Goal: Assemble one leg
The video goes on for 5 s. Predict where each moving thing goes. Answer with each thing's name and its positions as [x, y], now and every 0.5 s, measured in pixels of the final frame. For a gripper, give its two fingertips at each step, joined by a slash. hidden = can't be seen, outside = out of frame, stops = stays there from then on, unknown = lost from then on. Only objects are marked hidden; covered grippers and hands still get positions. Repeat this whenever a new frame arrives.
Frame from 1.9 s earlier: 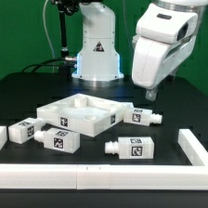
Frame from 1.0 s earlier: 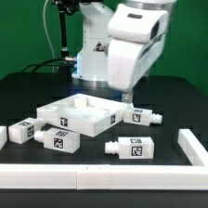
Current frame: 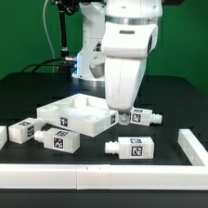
white threaded table leg: [131, 148] [131, 148] [131, 147] [136, 139] [151, 109] [163, 101] [172, 100] [170, 106] [169, 110] stops
gripper: [125, 122]/[130, 107] [125, 146]/[130, 128] [131, 152]/[136, 134] [132, 146]/[135, 138] [147, 107]/[152, 101] [149, 104]/[155, 99] [171, 99]/[176, 95] [169, 105]/[174, 101] [166, 111]/[171, 106] [151, 103]/[162, 94] [131, 91]/[143, 83]

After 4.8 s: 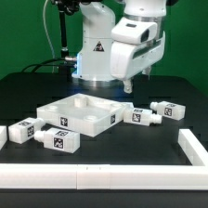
white square tabletop: [83, 114] [83, 114] [83, 114] [83, 114] [83, 114] [83, 114] [83, 114] [83, 114] [84, 113] [88, 101] [113, 95]
gripper: [132, 91]/[144, 83] [129, 93]/[141, 84] [93, 102]/[106, 91] [91, 102]/[105, 92] [57, 119]/[74, 106] [54, 124]/[70, 112] [56, 127]/[72, 117] [62, 127]/[73, 121] [67, 124]/[69, 123] [62, 106]/[63, 105] [86, 97]/[88, 97]

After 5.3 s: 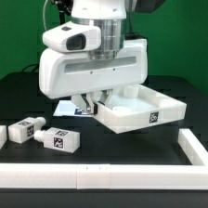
white square tabletop: [129, 107] [135, 112] [141, 117] [147, 124] [148, 141] [149, 145] [150, 149] stops
gripper: [95, 113]/[97, 112] [88, 113]/[91, 113] [96, 119]/[99, 119] [96, 122]/[100, 122] [100, 146]/[103, 146] [100, 148]/[103, 148] [100, 152]/[103, 152] [96, 152]/[107, 152] [87, 122]/[122, 122] [91, 119]/[127, 119] [90, 115]/[127, 115]

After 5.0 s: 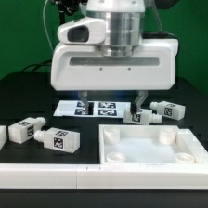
gripper: [90, 115]/[127, 115] [93, 115]/[130, 114] [75, 113]/[110, 109] [75, 114]/[110, 110] [54, 122]/[79, 112] [58, 128]/[80, 119] [68, 131]/[92, 120] [66, 127]/[88, 115] [81, 128]/[101, 115] [69, 131]/[87, 116] [69, 130]/[87, 115]

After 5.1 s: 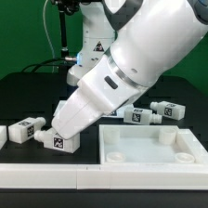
white threaded table leg: [58, 140] [58, 140] [58, 140] [58, 140] [58, 140] [58, 140] [58, 140] [61, 139] [62, 120] [74, 100] [113, 88]
gripper: [65, 133]/[83, 118] [57, 138]/[74, 124] [63, 138]/[79, 127] [62, 139]/[80, 127] [64, 141]/[82, 129] [57, 138]/[78, 127] [55, 140]/[76, 128] [59, 136]/[69, 131] [60, 128]/[70, 123] [70, 88]/[80, 86] [91, 88]/[100, 87]

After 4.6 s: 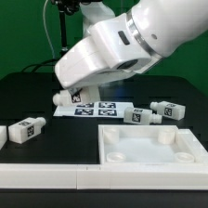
white threaded table leg: [78, 96] [122, 86] [150, 80] [153, 85] [155, 97] [168, 105] [180, 113] [190, 124] [184, 128] [184, 130] [185, 131]
gripper: [75, 91]/[84, 89] [105, 83]/[116, 82] [147, 70]/[159, 69] [135, 80]/[149, 78] [135, 88]/[152, 87] [145, 94]/[162, 94] [172, 107]/[188, 106] [180, 115]/[196, 114] [173, 121]/[190, 120] [169, 123]/[186, 122] [174, 122]/[190, 121]

